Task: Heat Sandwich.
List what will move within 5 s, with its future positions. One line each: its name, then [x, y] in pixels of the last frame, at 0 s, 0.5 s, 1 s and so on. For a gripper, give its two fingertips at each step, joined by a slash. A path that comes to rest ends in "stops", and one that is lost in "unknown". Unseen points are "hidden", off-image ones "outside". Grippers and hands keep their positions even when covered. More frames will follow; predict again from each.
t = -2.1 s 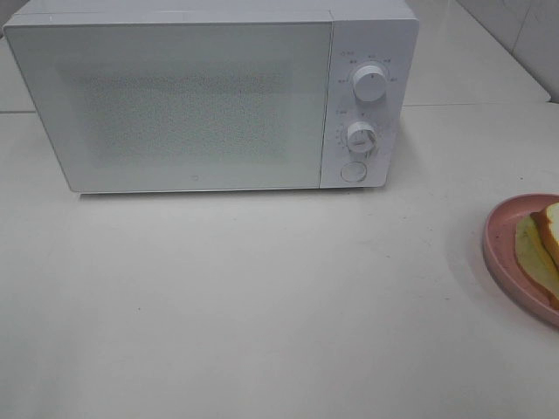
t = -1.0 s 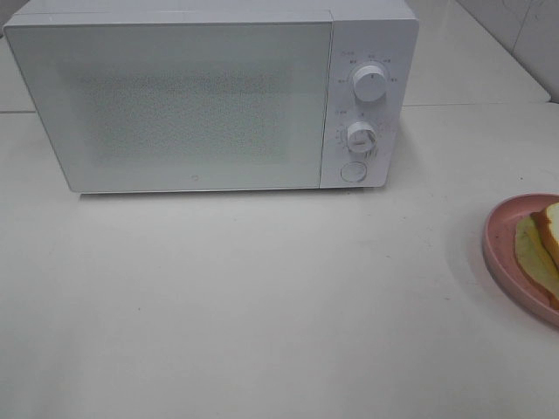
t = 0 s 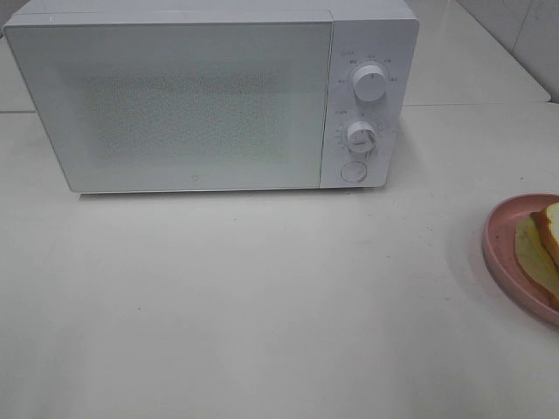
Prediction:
black robot gripper: outside outside outside [467, 171]/[537, 166] [428, 183]/[505, 181] [386, 188]/[467, 188] [373, 184]/[454, 183] [380, 175]/[449, 196] [390, 161]/[441, 216] [397, 178]/[407, 220] [397, 197]/[400, 207]

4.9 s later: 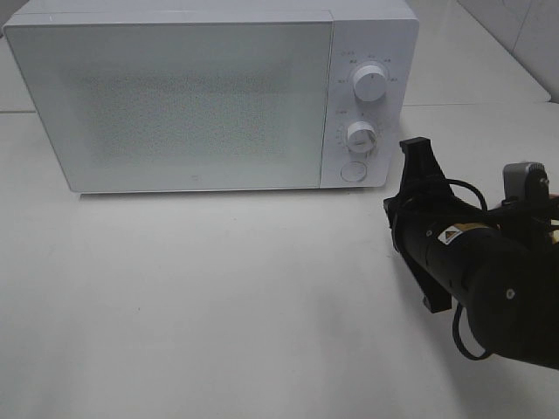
white microwave door: [179, 107] [179, 107] [179, 107] [179, 107] [179, 107] [179, 107] [179, 107] [176, 123] [142, 165] [100, 193] [93, 197]
black robot gripper: [397, 197]/[401, 208] [393, 197]/[396, 203] [364, 188]/[367, 193] [356, 178]/[358, 182] [357, 173]/[359, 178] [357, 171]/[359, 176] [356, 169]/[357, 174] stops

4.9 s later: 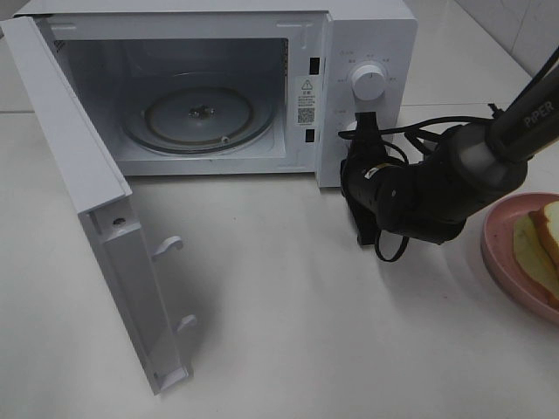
black robot gripper: [352, 167]/[354, 171] [353, 167]/[355, 172] [354, 170]/[355, 174] [350, 194]/[354, 198] [380, 244]/[391, 245] [450, 264]/[475, 256] [472, 244]/[518, 230] [461, 256]/[529, 236] [453, 282]/[528, 258] [459, 285]/[521, 264] [480, 280]/[512, 267]

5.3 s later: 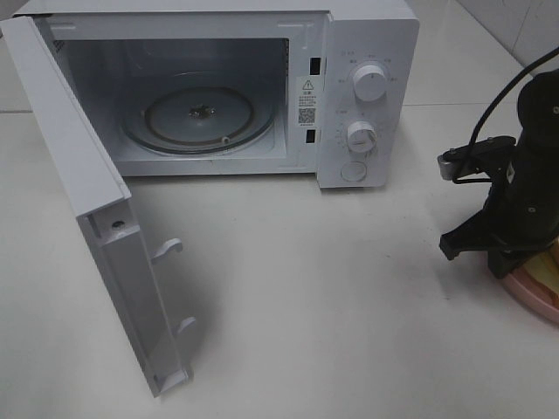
pink plate with sandwich: [557, 257] [557, 257] [557, 257] [557, 255] [557, 253] [557, 242] [557, 227] [535, 225] [498, 230] [454, 230] [390, 213]
black robot gripper: [498, 277]/[506, 271] [499, 277]/[506, 271] [499, 276]/[506, 270] [504, 276]/[511, 270] [516, 278]/[524, 271] [533, 267]/[540, 260] [529, 259]/[536, 252] [511, 261]/[518, 253] [494, 267]/[499, 258] [473, 269]/[477, 259] [435, 256]/[440, 246]

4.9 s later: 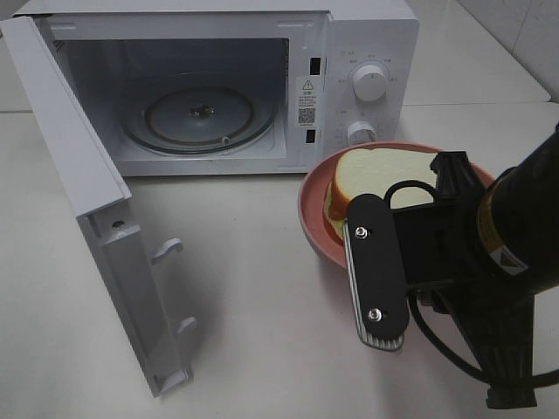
pink plate with sandwich: [399, 214] [355, 209] [324, 207] [281, 204] [240, 182] [199, 161] [184, 147] [181, 127] [186, 110] [185, 107] [190, 111]
black robot gripper: [441, 257]/[445, 246] [412, 253]/[417, 244] [393, 242]/[398, 232] [347, 235]/[352, 225] [300, 209]/[305, 199] [254, 182]/[259, 174] [230, 167]/[235, 159] [216, 150]/[219, 142] [206, 135]/[209, 128] [198, 134]/[201, 125] [200, 140]/[203, 123]

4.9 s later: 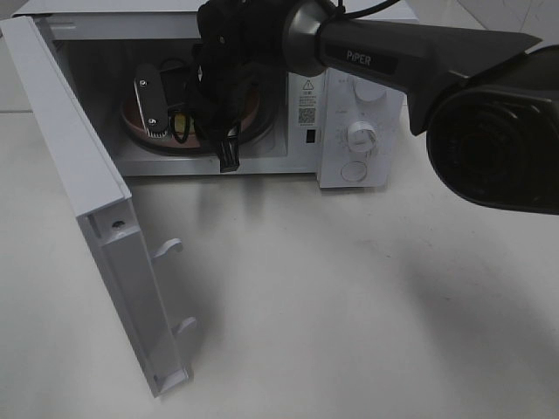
black robot gripper: [200, 138]/[203, 127] [203, 147]/[204, 107] [218, 154]/[218, 96] [256, 175]/[256, 106] [293, 193]/[307, 123] [360, 235]/[389, 162] [452, 290]/[498, 218] outside outside outside outside

